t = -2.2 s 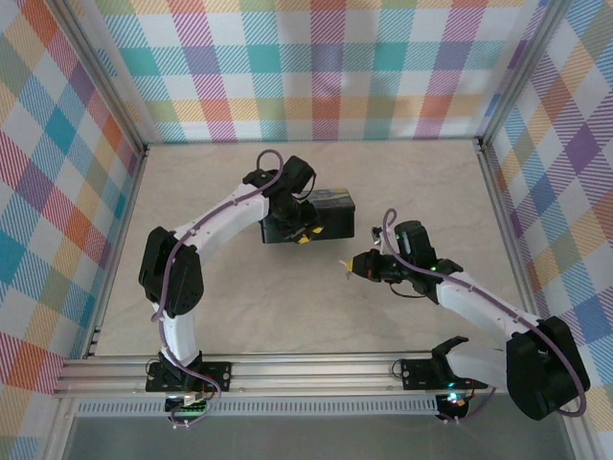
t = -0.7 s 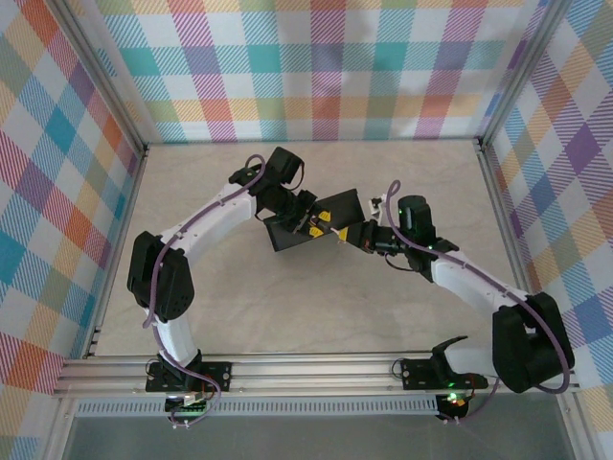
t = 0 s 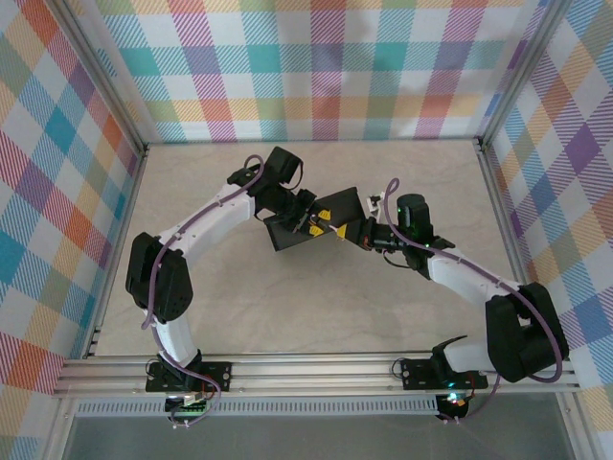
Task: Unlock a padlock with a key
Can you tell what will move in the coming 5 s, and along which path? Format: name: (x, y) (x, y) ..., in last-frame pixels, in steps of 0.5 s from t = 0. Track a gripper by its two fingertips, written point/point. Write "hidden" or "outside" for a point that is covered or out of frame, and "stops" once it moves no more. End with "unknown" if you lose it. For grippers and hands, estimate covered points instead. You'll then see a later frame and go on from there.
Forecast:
black box: (314, 218) (313, 218) (311, 217) (310, 216) (310, 214) (307, 213) (304, 212) (301, 212) (298, 213) stops
small padlock: (319, 222) (317, 220) (315, 220) (314, 219) (313, 218) (310, 217) (307, 217) (303, 217) stops
silver keys on ring: (336, 231) (335, 230) (332, 230) (331, 229) (330, 228) (328, 227) (325, 226) (322, 226) (320, 227) (325, 232) (320, 231)
robot's left gripper: (323, 226)/(329, 219) (323, 225)/(328, 217) (320, 224)/(325, 216) (321, 224)/(326, 216) (320, 224)/(326, 216) (317, 221)/(322, 213) (313, 221)/(318, 214) (309, 220)/(314, 213) (305, 222)/(310, 214) stops
robot's right gripper: (341, 228)/(342, 228) (339, 226)/(339, 226) (336, 227)/(337, 227) (335, 226)/(335, 226) (334, 225)/(334, 225) (330, 222)/(331, 222) (327, 223)/(327, 223) (322, 220)/(323, 220) (327, 222)/(327, 222) (331, 228)/(331, 228) (323, 225)/(324, 226)

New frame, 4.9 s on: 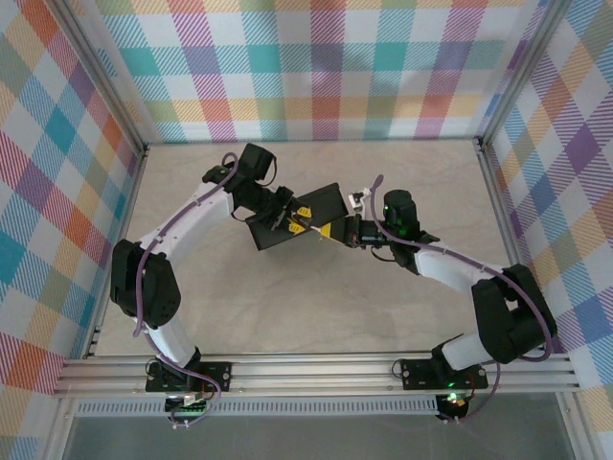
black box: (297, 217) (297, 216) (297, 215) (296, 212) (296, 211) (295, 210) (294, 209) (294, 209) (291, 209) (284, 209) (279, 209)
small padlock: (300, 219) (299, 219) (299, 218) (298, 216) (298, 215) (297, 214) (296, 213) (296, 212) (294, 212) (288, 212) (284, 212)
silver keys on ring: (320, 231) (319, 230) (318, 228) (317, 227) (317, 227) (317, 226) (316, 224) (315, 223) (312, 222) (306, 220) (300, 220)
robot's left gripper: (305, 224)/(310, 216) (305, 224)/(310, 216) (304, 222)/(309, 214) (304, 219)/(308, 211) (304, 218)/(308, 210) (303, 218)/(308, 210) (303, 217)/(307, 209) (303, 216)/(307, 208) (301, 216)/(305, 208) (295, 217)/(299, 209) (292, 218)/(296, 210)
robot's right gripper: (325, 226)/(325, 226) (322, 226)/(322, 226) (321, 224)/(321, 224) (320, 222)/(320, 222) (321, 223)/(322, 223) (320, 222)/(320, 222) (320, 218)/(320, 218) (320, 217)/(320, 217) (317, 216)/(318, 217) (308, 216)/(308, 216) (304, 216)/(304, 216)

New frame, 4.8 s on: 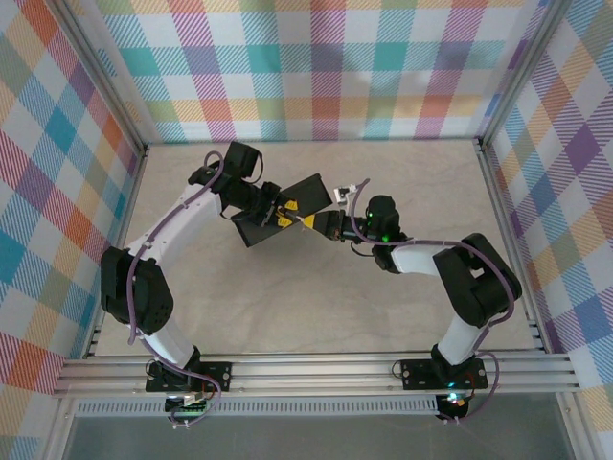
small padlock: (286, 214) (280, 210) (278, 211) (280, 217) (282, 219) (281, 210) (279, 199) stops
silver keys on ring: (303, 221) (297, 218) (294, 219) (296, 226) (297, 228) (294, 222) (290, 215) (293, 215) (302, 208) (306, 201) (307, 199)
robot's left gripper: (293, 218)/(298, 210) (288, 215)/(293, 208) (283, 212)/(287, 205) (284, 221)/(289, 214) (289, 223)/(293, 217) (290, 218)/(294, 212) (288, 210)/(290, 207) (261, 186)/(275, 183) (276, 179)/(284, 196) (283, 183)/(283, 201) (285, 188)/(283, 201)
robot's right gripper: (306, 216)/(306, 216) (300, 212)/(300, 213) (293, 209)/(293, 209) (295, 220)/(295, 221) (299, 223)/(300, 223) (297, 210)/(297, 211) (290, 208)/(291, 208) (293, 211)/(294, 211) (308, 199)/(309, 200) (310, 197)/(311, 197) (312, 195)/(312, 196)

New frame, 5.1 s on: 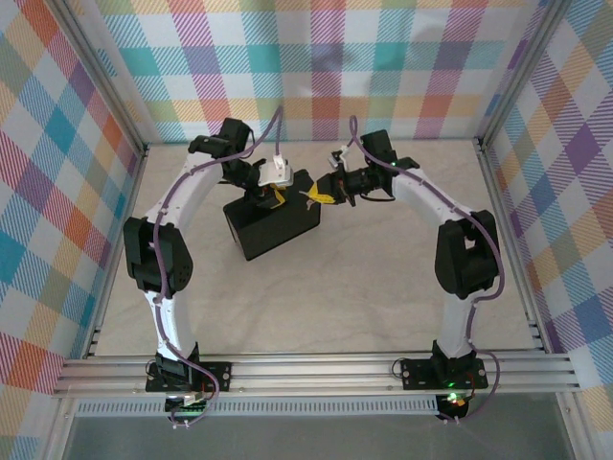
robot's right gripper: (311, 194)/(312, 195) (309, 189)/(310, 190) (312, 195)/(313, 196) (311, 196)/(311, 197) (307, 198)/(308, 199) (306, 199)/(306, 200) (304, 200)/(305, 201) stops

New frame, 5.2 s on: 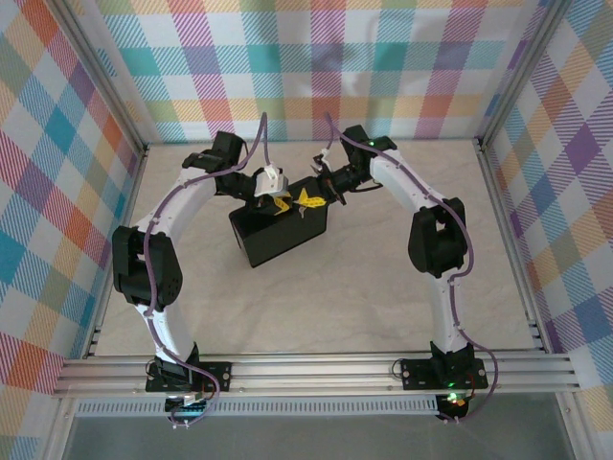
robot's left gripper: (291, 200)/(290, 206) (290, 198)/(289, 205) (292, 200)/(291, 206) (292, 201)/(292, 204) (292, 201)/(292, 202) (292, 201)/(292, 202) (291, 201)/(291, 201) (291, 201)/(291, 201) (292, 197)/(292, 200) (285, 173)/(287, 185) (267, 164)/(274, 173)
robot's right gripper: (302, 203)/(302, 204) (293, 200)/(296, 203) (325, 189)/(329, 193) (307, 193)/(312, 191) (303, 198)/(309, 192) (300, 203)/(304, 195) (300, 203)/(300, 201) (299, 204)/(300, 203) (300, 203)/(300, 203) (300, 201)/(304, 202) (299, 194)/(305, 194)

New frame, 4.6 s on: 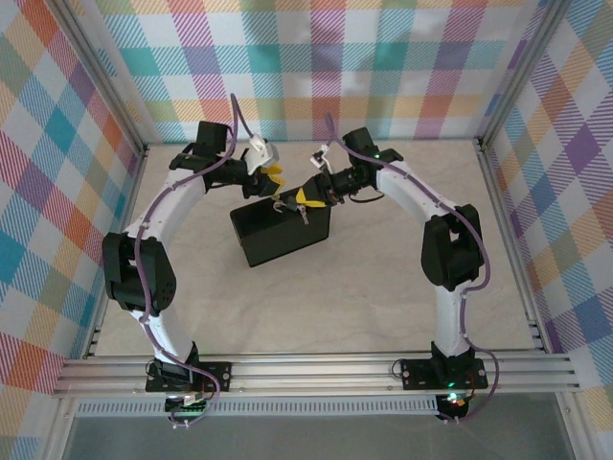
black box: (281, 223) (281, 223) (277, 221) (275, 220) (275, 218) (279, 218) (291, 214) (301, 201) (300, 193) (294, 190) (291, 192)
small padlock: (286, 202) (287, 203) (283, 201) (281, 201) (279, 199) (284, 199) (295, 196) (303, 183) (300, 174) (292, 172) (290, 172)
silver keys on ring: (302, 211) (305, 210) (301, 210) (299, 209) (297, 207) (301, 208) (309, 208) (315, 194) (311, 184) (304, 182) (303, 183)
robot's left gripper: (282, 170)/(285, 182) (263, 167)/(271, 175) (250, 188)/(260, 195) (244, 192)/(253, 199) (243, 191)/(252, 197) (247, 191)/(255, 196) (262, 192)/(269, 197) (281, 198)/(288, 202) (284, 196)/(290, 200) (281, 192)/(288, 196) (276, 187)/(286, 190)
robot's right gripper: (300, 200)/(304, 201) (298, 195)/(304, 195) (290, 204)/(300, 197) (288, 207)/(298, 194) (290, 199)/(296, 194) (298, 200)/(305, 196) (310, 196)/(318, 195) (319, 182)/(327, 183) (313, 172)/(320, 175) (302, 168)/(310, 170) (299, 170)/(306, 172)

